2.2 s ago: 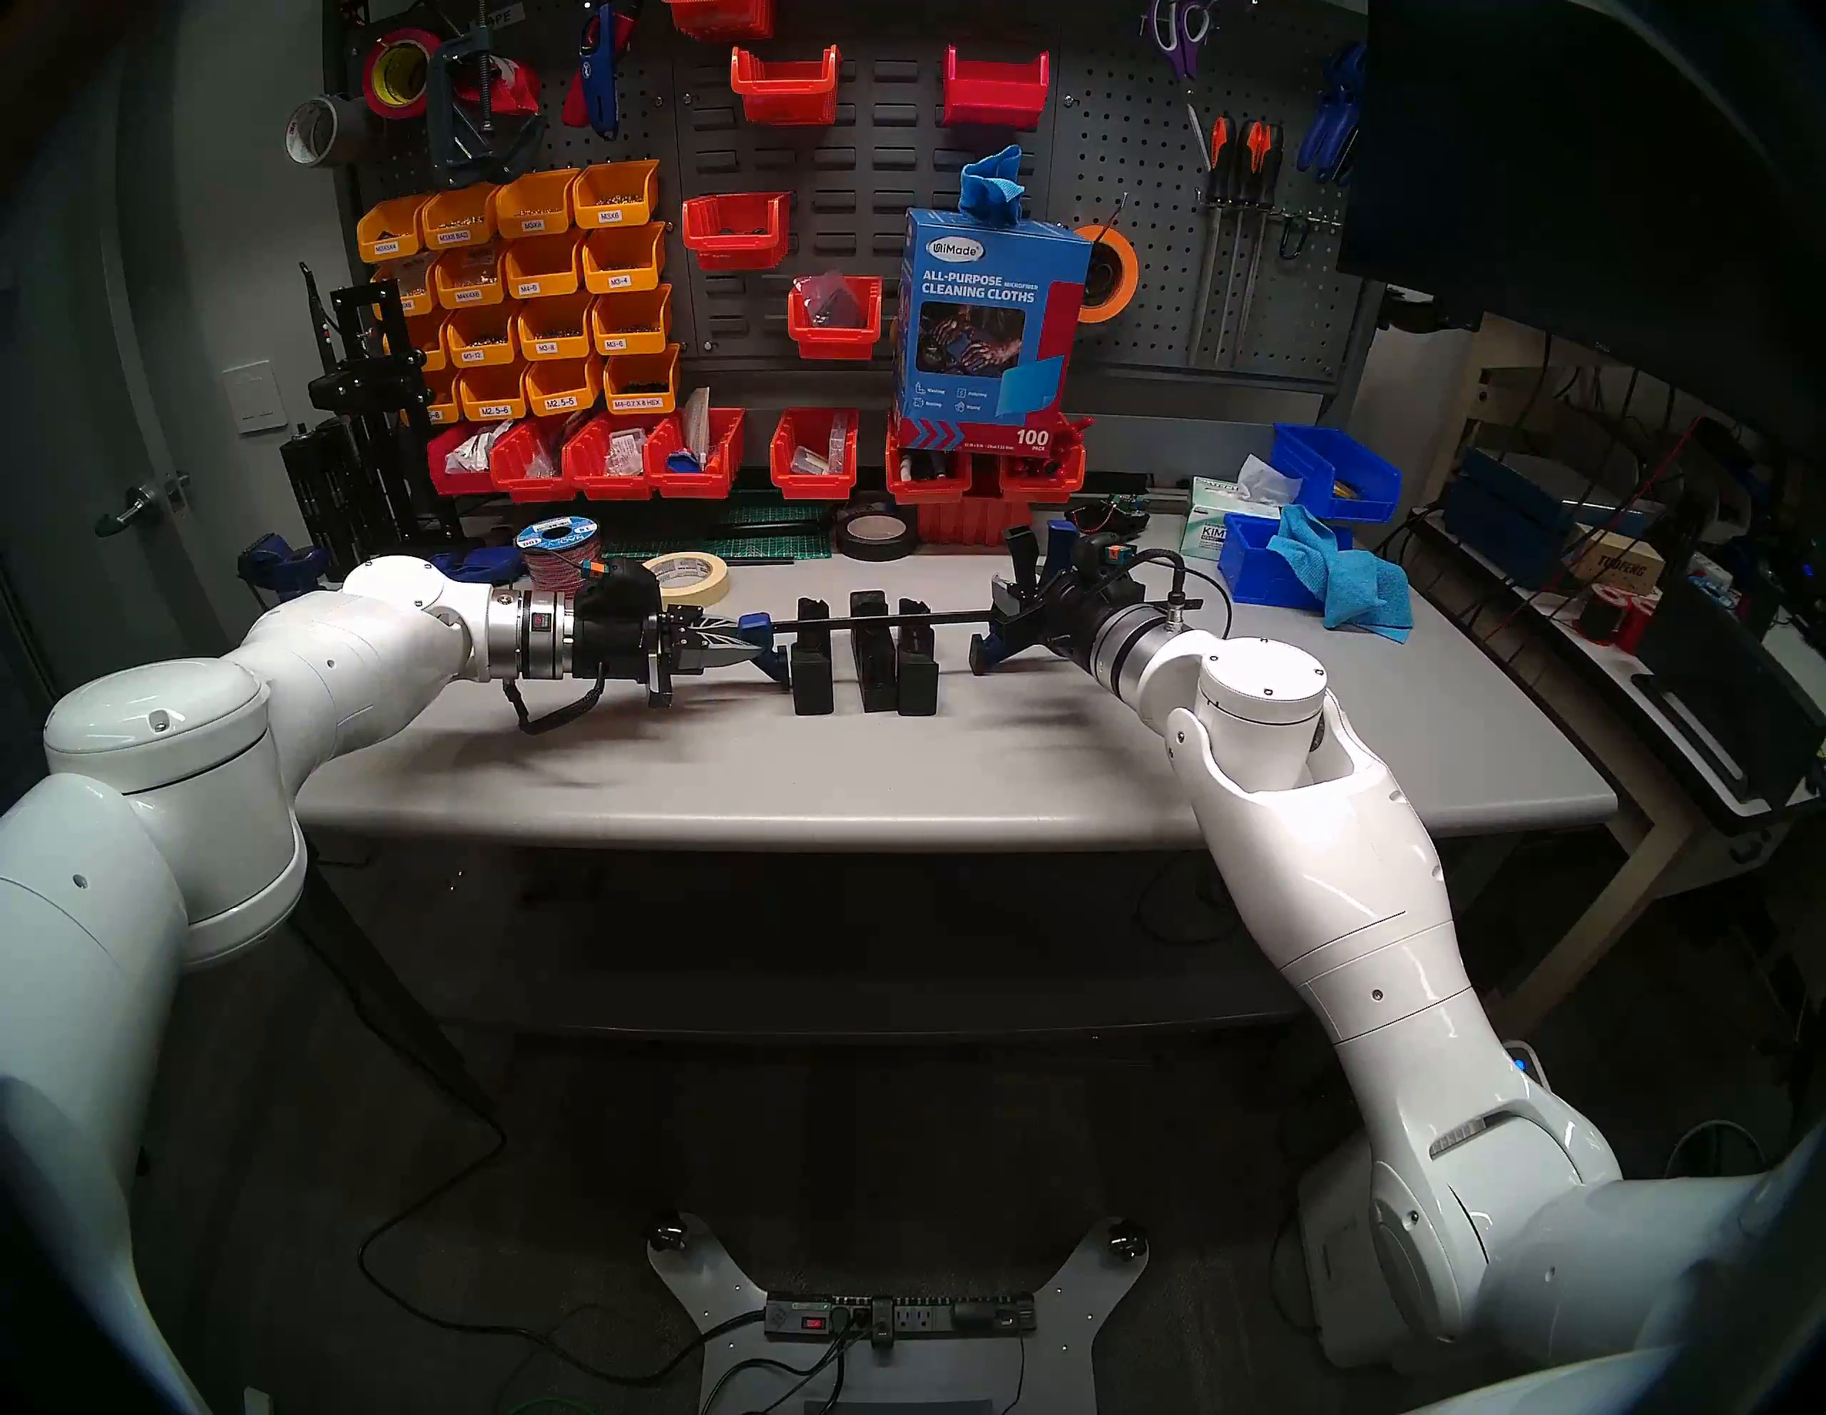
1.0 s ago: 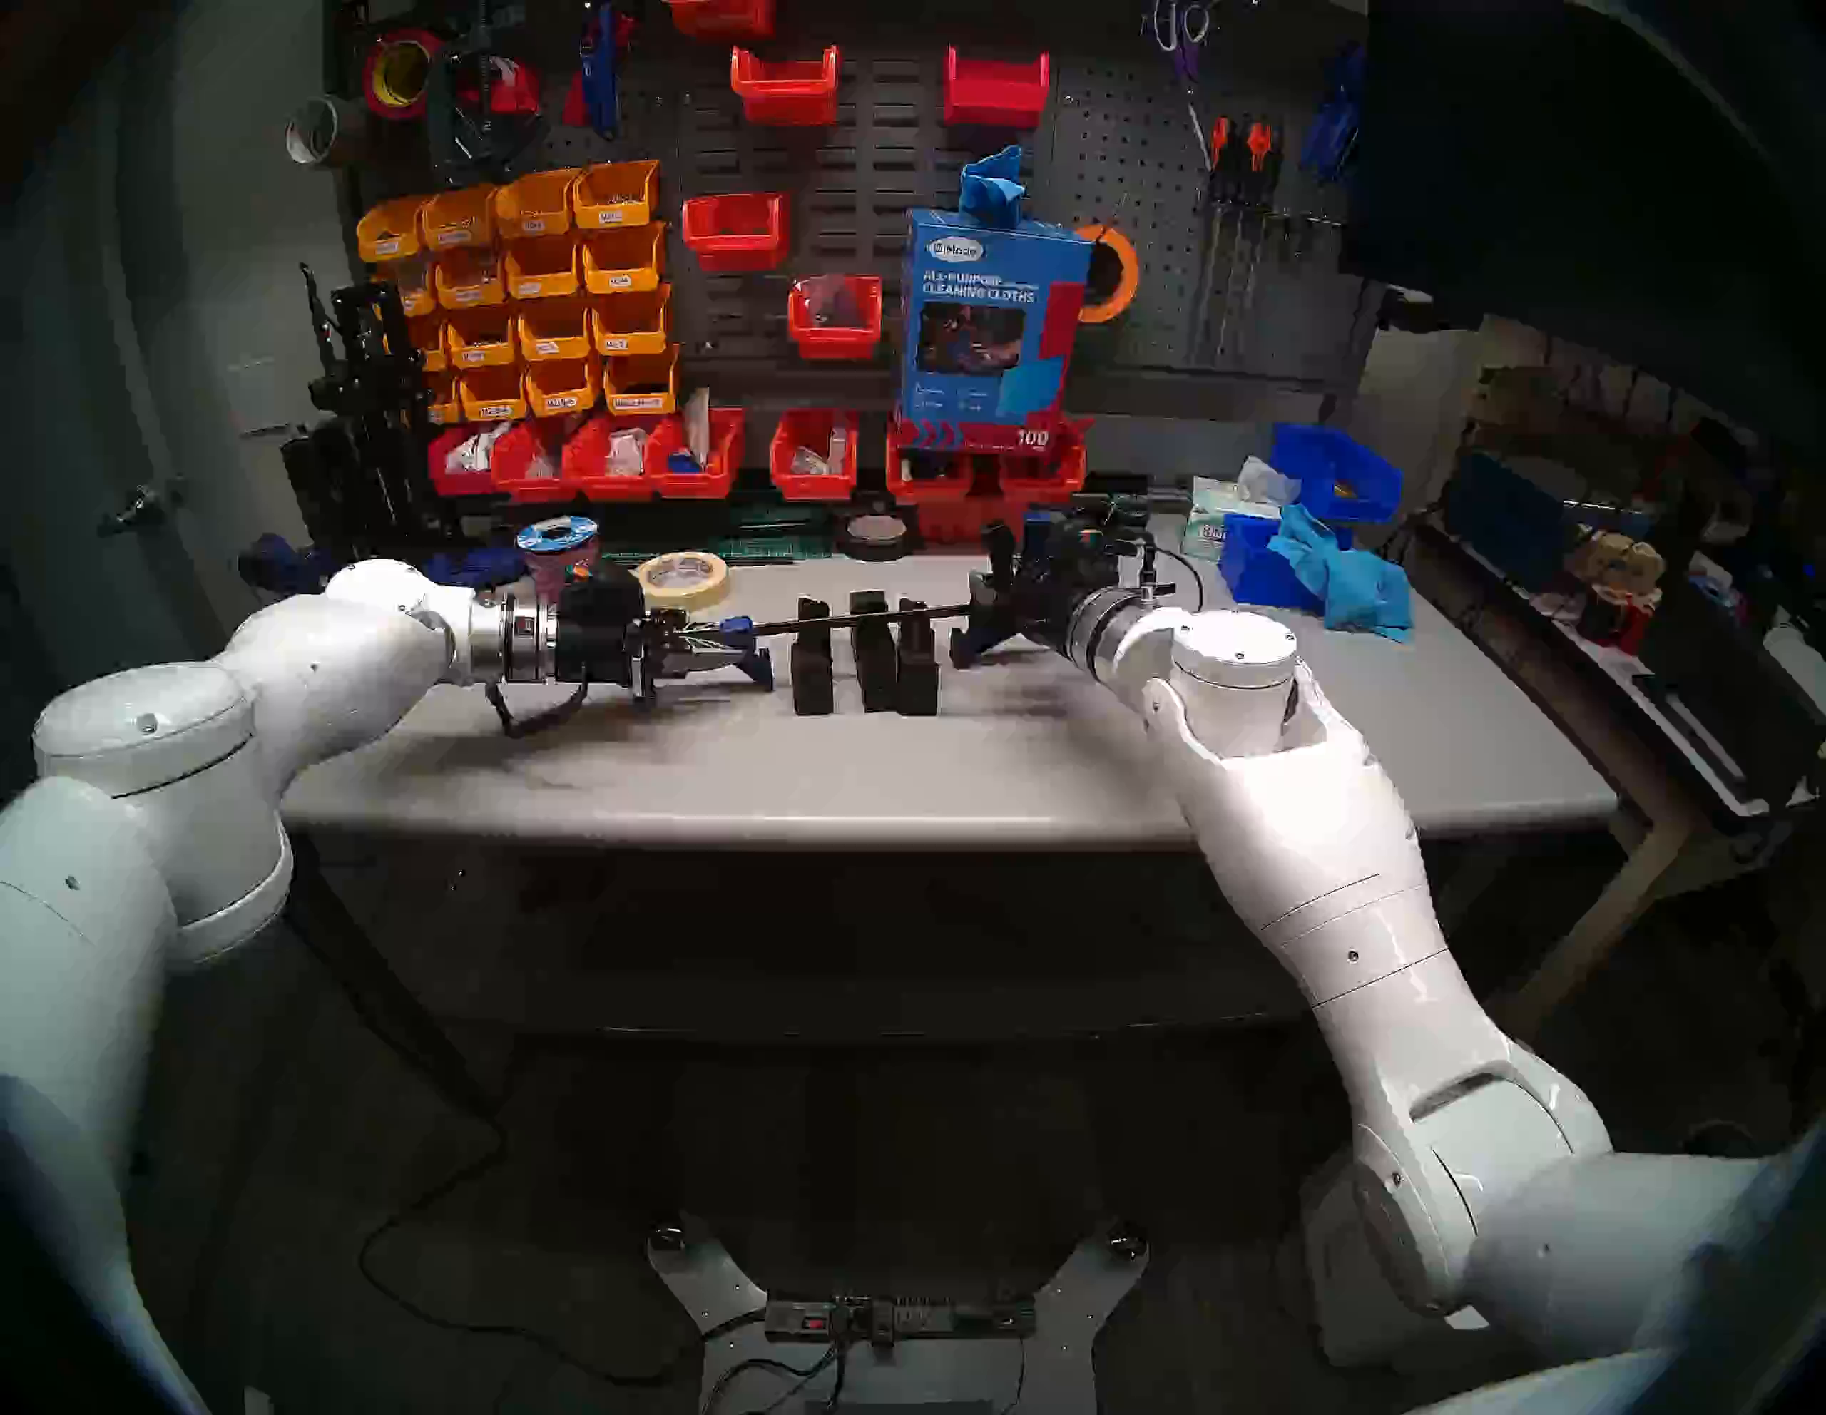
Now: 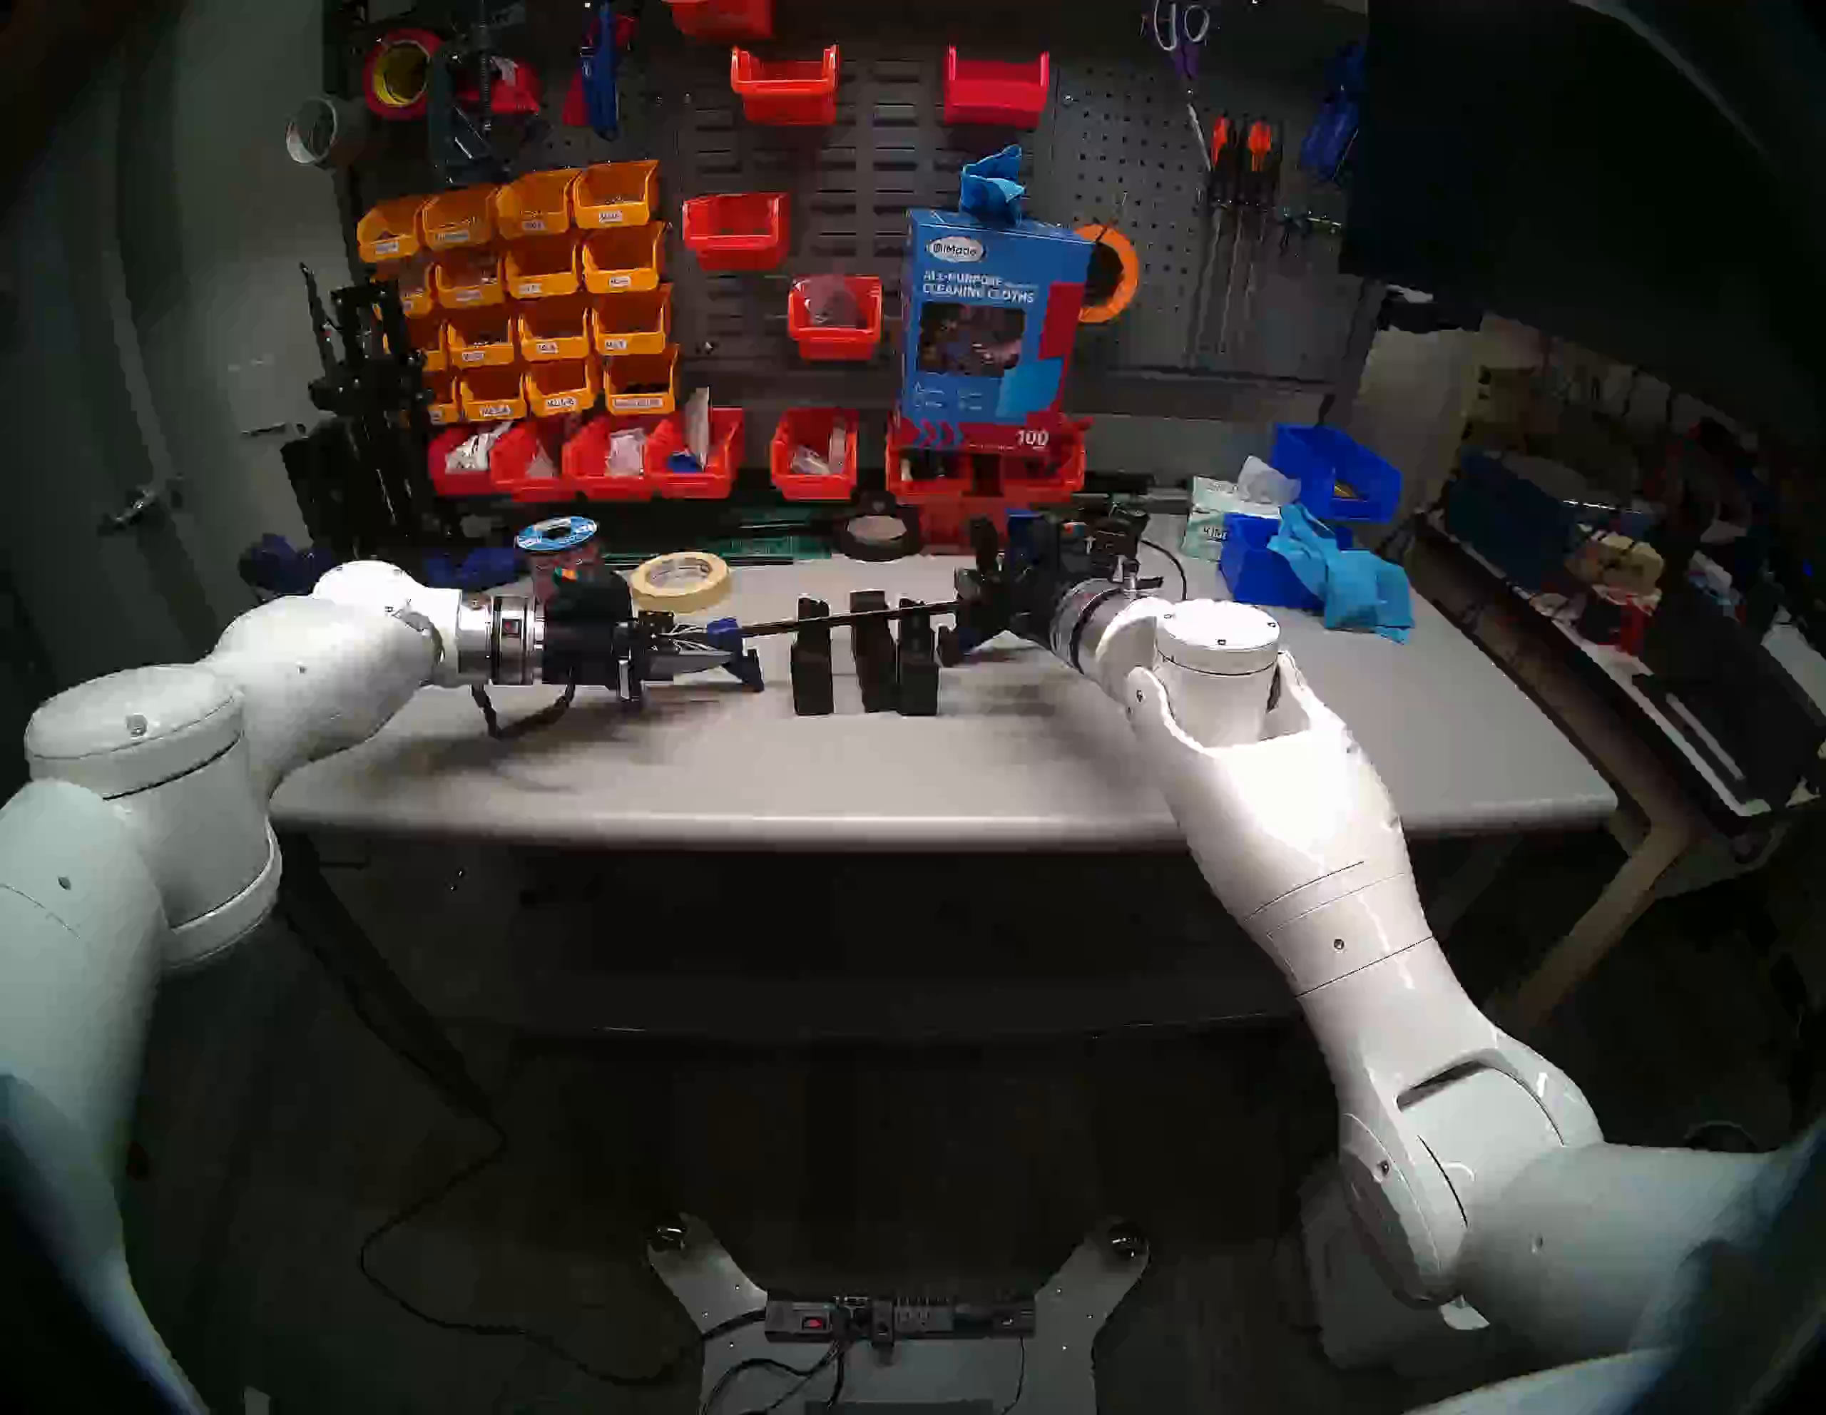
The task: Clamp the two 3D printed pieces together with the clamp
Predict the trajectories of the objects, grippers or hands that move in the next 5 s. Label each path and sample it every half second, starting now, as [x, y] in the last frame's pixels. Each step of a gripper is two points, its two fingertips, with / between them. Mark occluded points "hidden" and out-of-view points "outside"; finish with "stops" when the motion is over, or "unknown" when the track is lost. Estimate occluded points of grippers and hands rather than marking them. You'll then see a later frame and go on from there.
black 3D printed block: [873, 653] [868, 653] [864, 653] [856, 654] [846, 656] [836, 656] [827, 656] stops
black 3D printed block: [916, 659] [912, 660] [909, 661] [900, 663] [889, 664] [878, 666] [867, 667] stops
robot's right gripper: [1012, 570]/[980, 578] [1007, 569]/[974, 576] [997, 563]/[964, 571] [967, 570]/[934, 579] [963, 571]/[930, 579] [945, 571]/[912, 579] stops

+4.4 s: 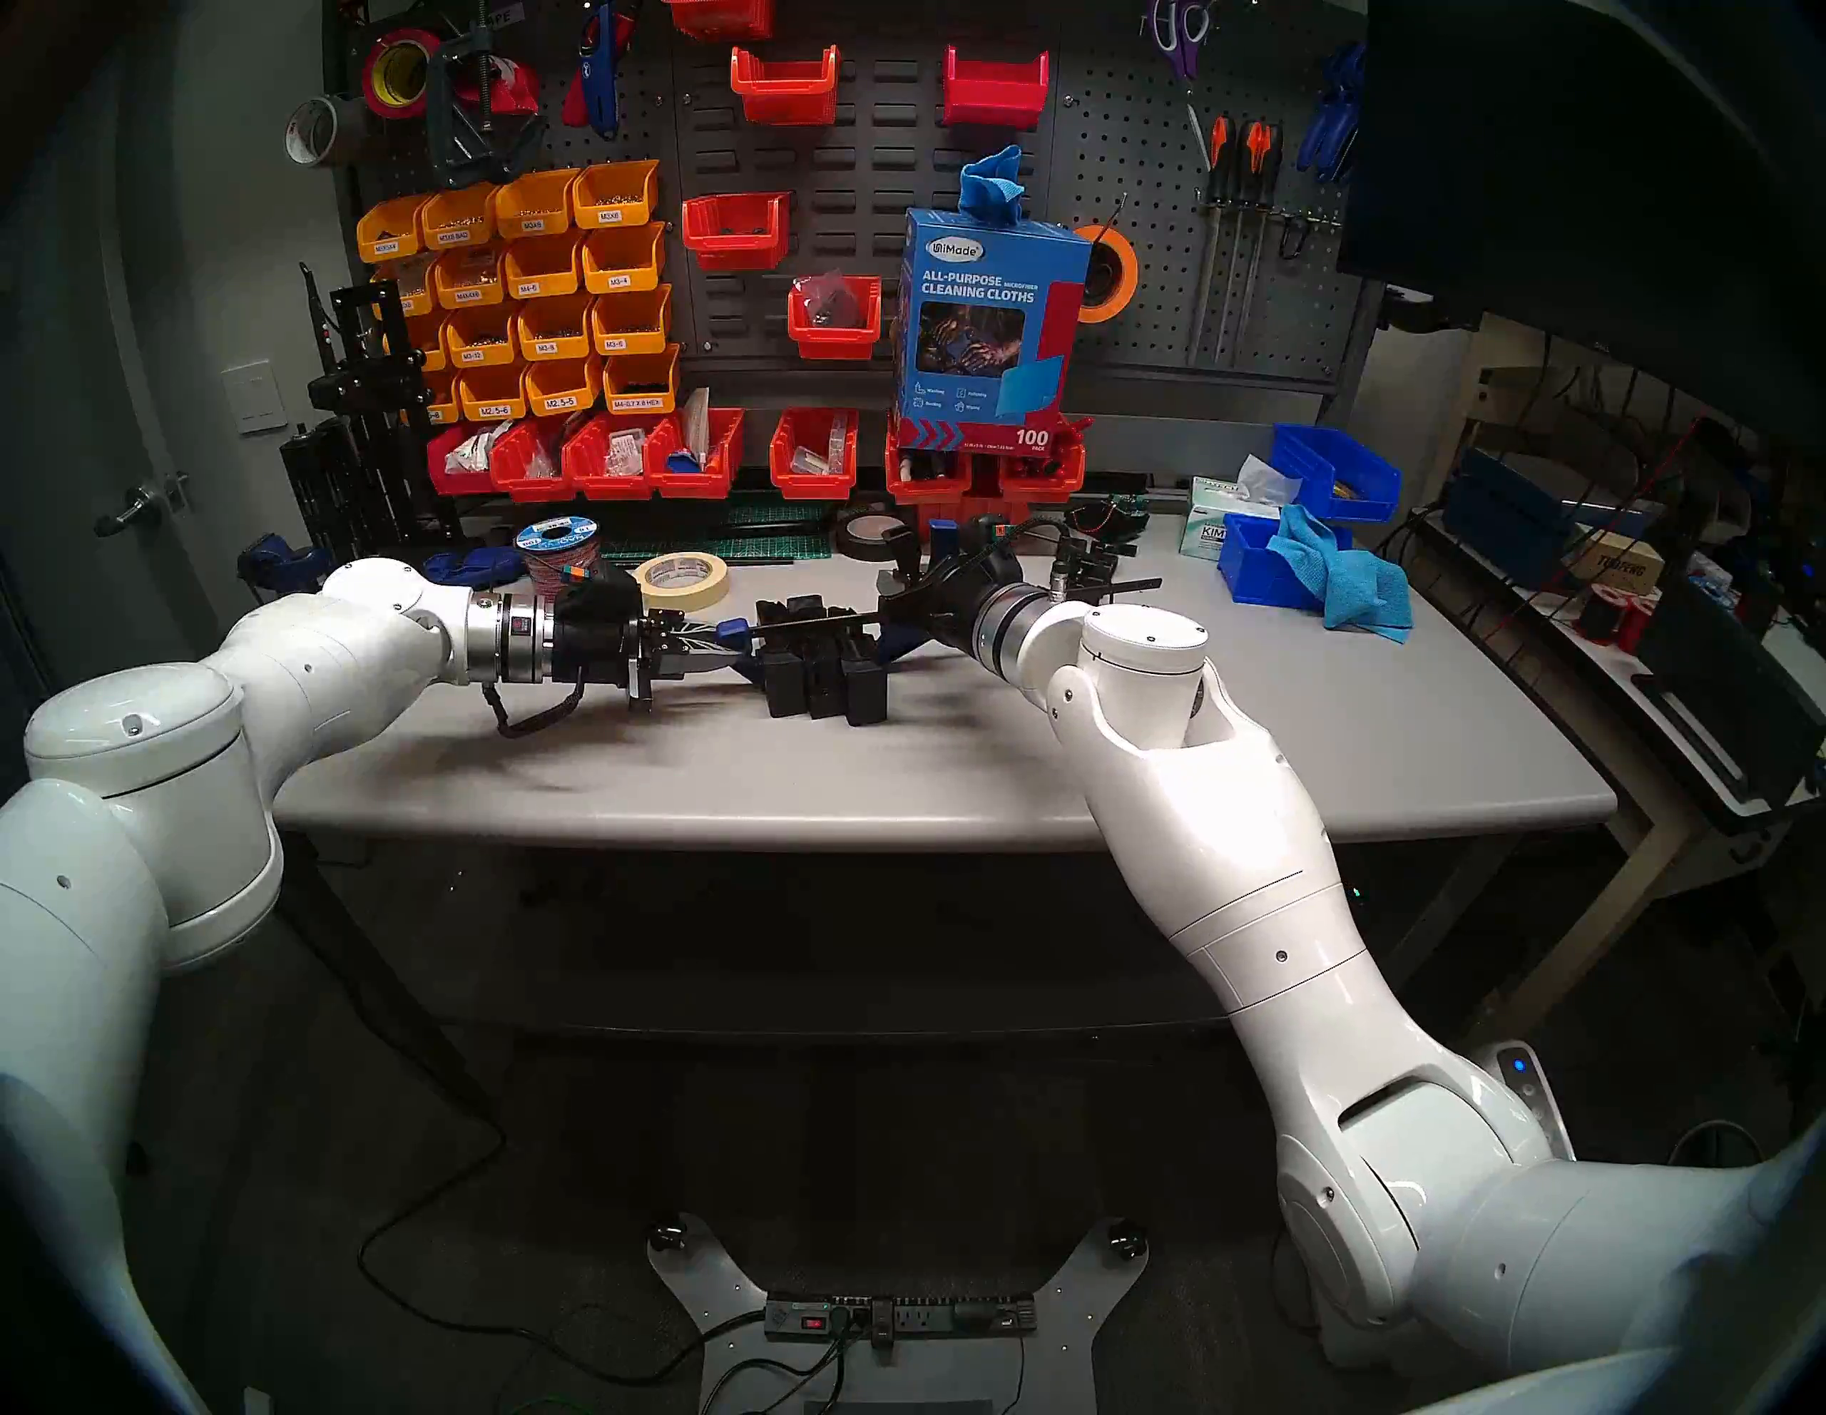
robot's right gripper: [937, 581]/[904, 584] [934, 578]/[901, 581] [934, 579]/[901, 581] [919, 585]/[886, 588] [940, 585]/[866, 594] [944, 586]/[870, 604] [965, 585]/[889, 608] [986, 578]/[910, 599] [986, 559]/[909, 582] [1002, 512]/[923, 537] [1014, 499]/[935, 524]

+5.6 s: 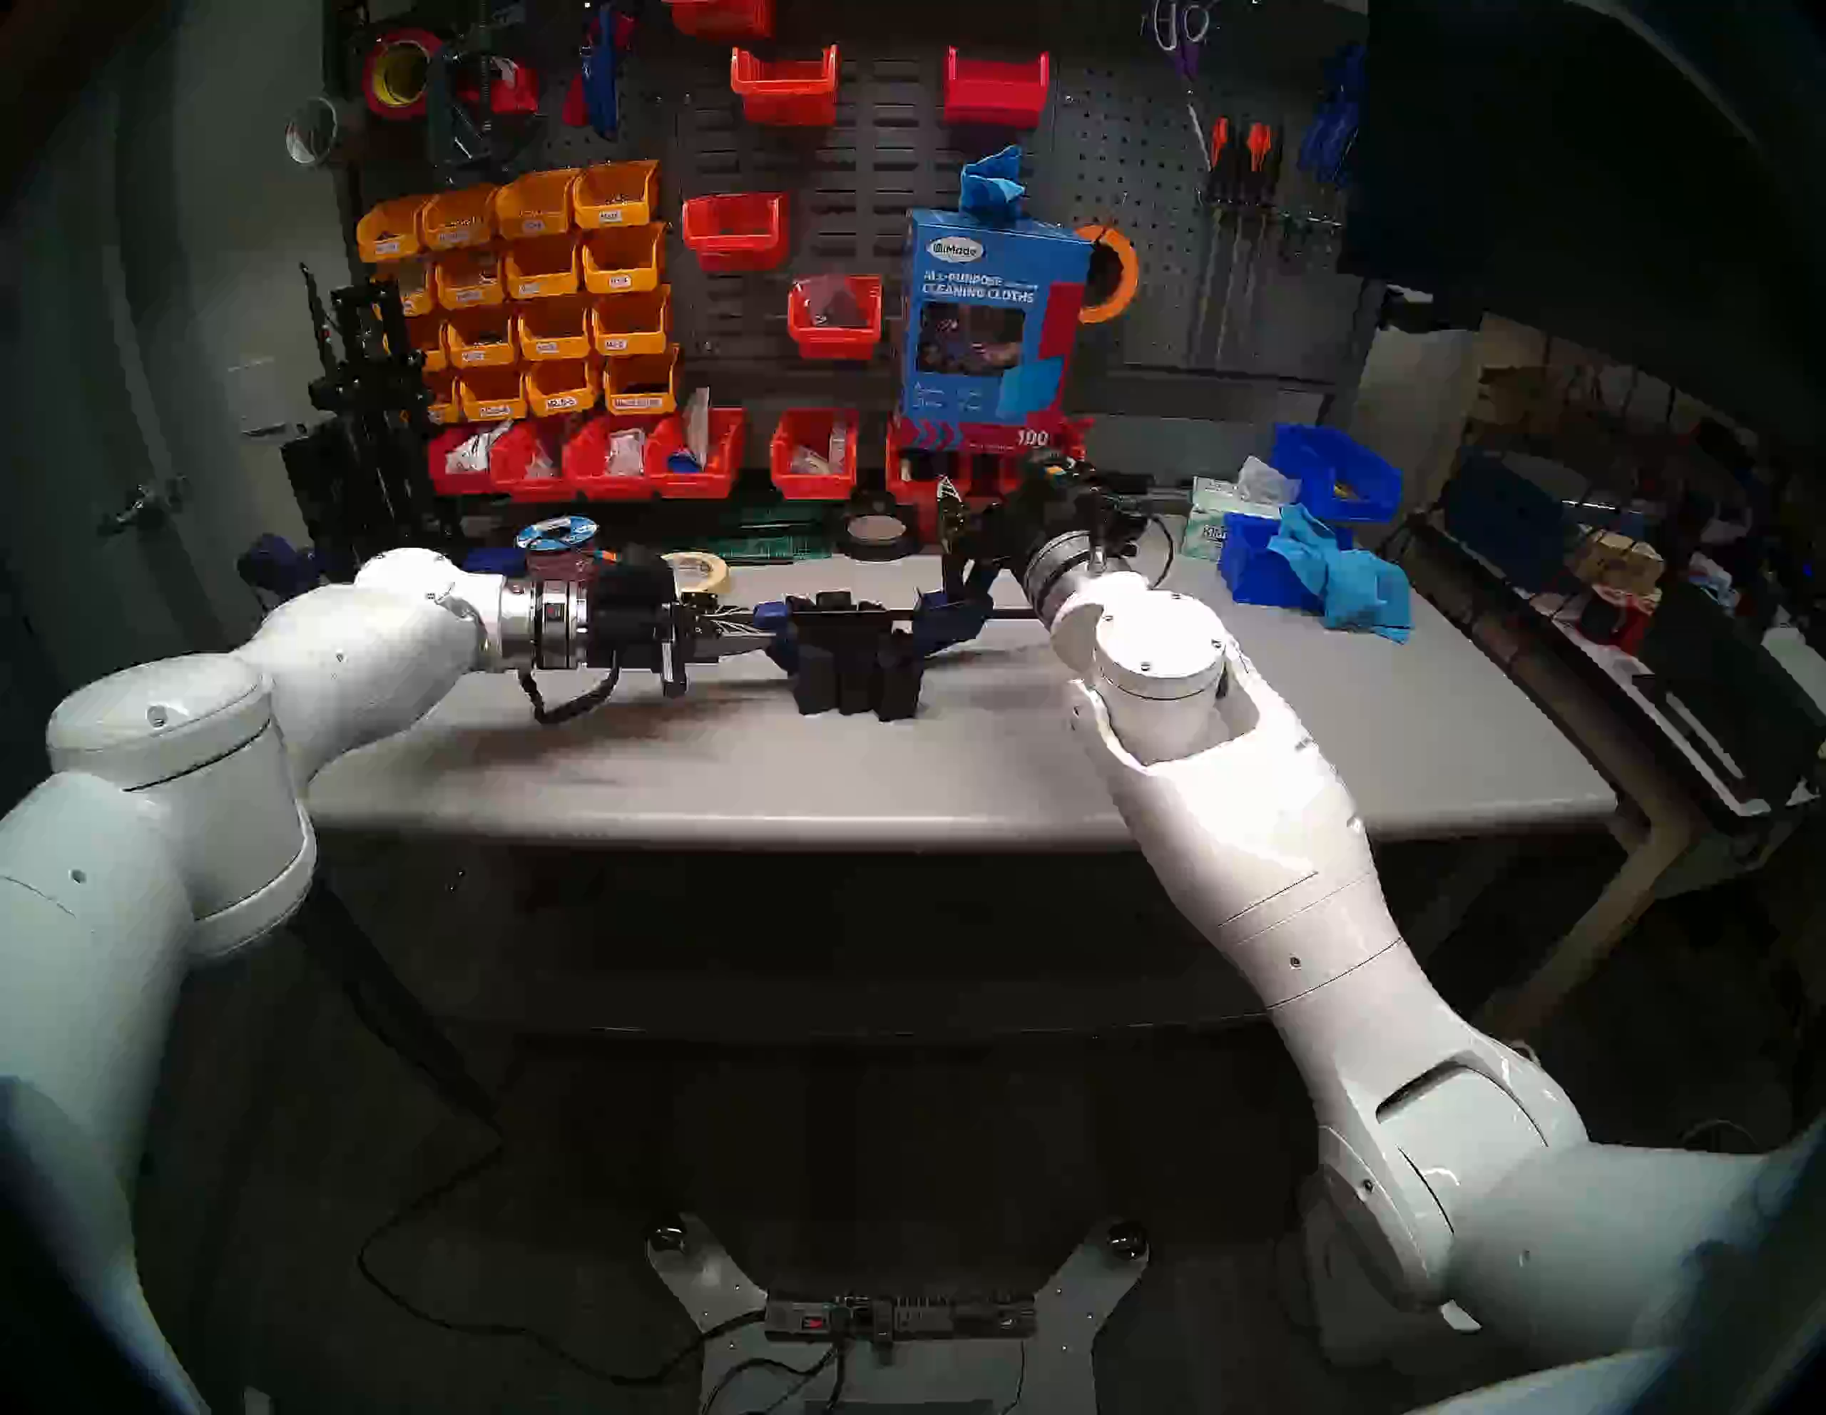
robot's left gripper: [738, 623]/[739, 628] [736, 624]/[737, 630] [735, 624]/[736, 630] [735, 625]/[737, 630] [734, 625]/[735, 630] [733, 626]/[734, 631] [732, 624]/[734, 632] [733, 622]/[736, 636] [734, 612]/[744, 666] [732, 608]/[743, 663] [717, 565]/[728, 623]
robot's right gripper: [1038, 479]/[957, 502] [1068, 458]/[984, 479] [1119, 449]/[1032, 466] [1258, 435]/[1168, 450] [1291, 461]/[1200, 477] [1280, 471]/[1189, 487] [1280, 476]/[1191, 491] [1287, 480]/[1196, 496] [1289, 484]/[1199, 500] [1285, 486]/[1195, 502] [1267, 489]/[1178, 507]

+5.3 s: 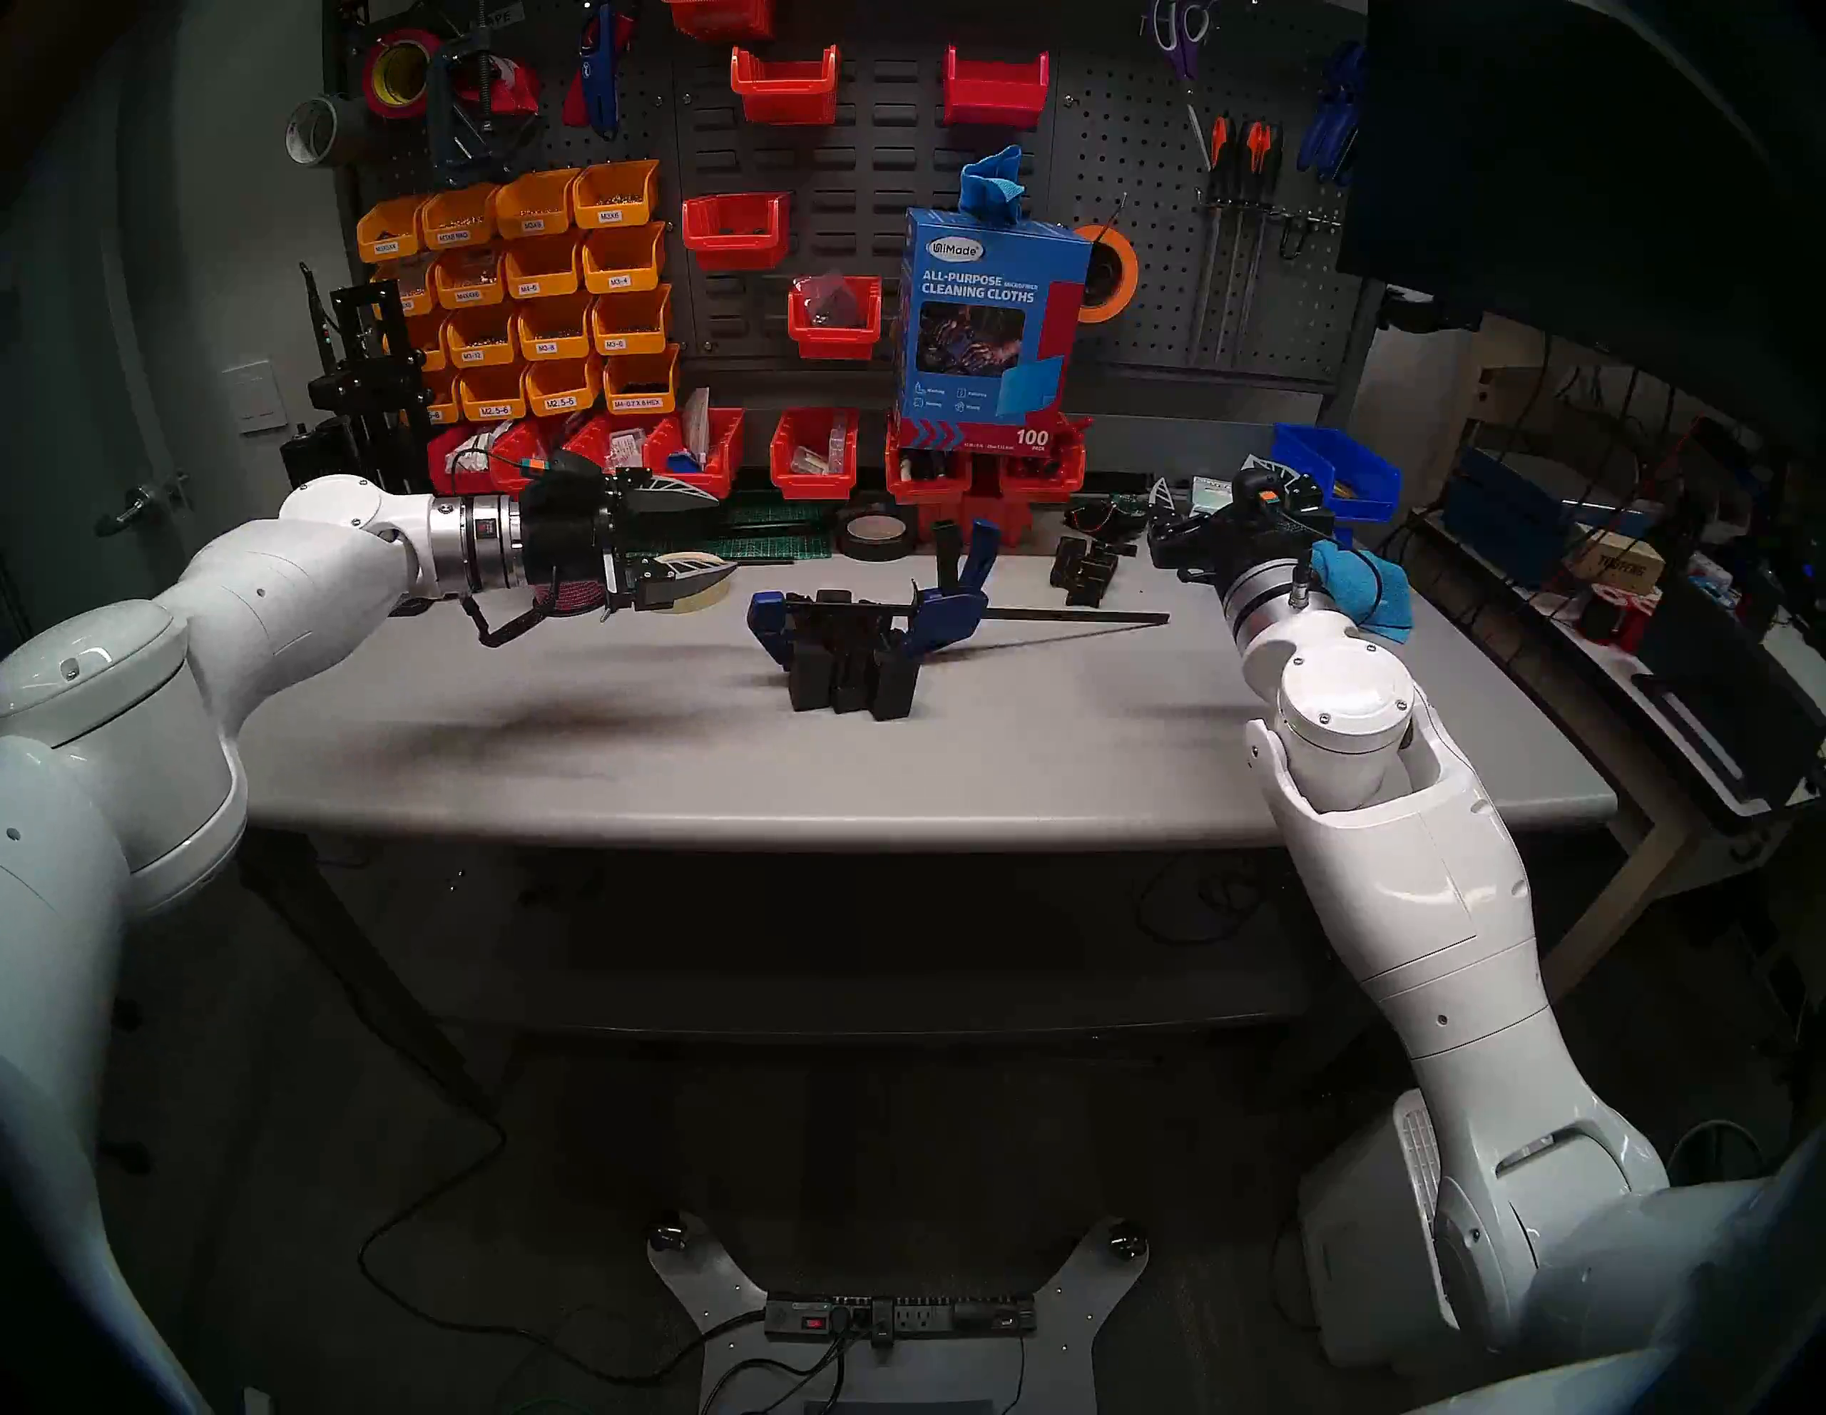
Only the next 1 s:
robot's left gripper: [677, 503]/[693, 564] [612, 470]/[628, 536] [607, 502]/[612, 574]

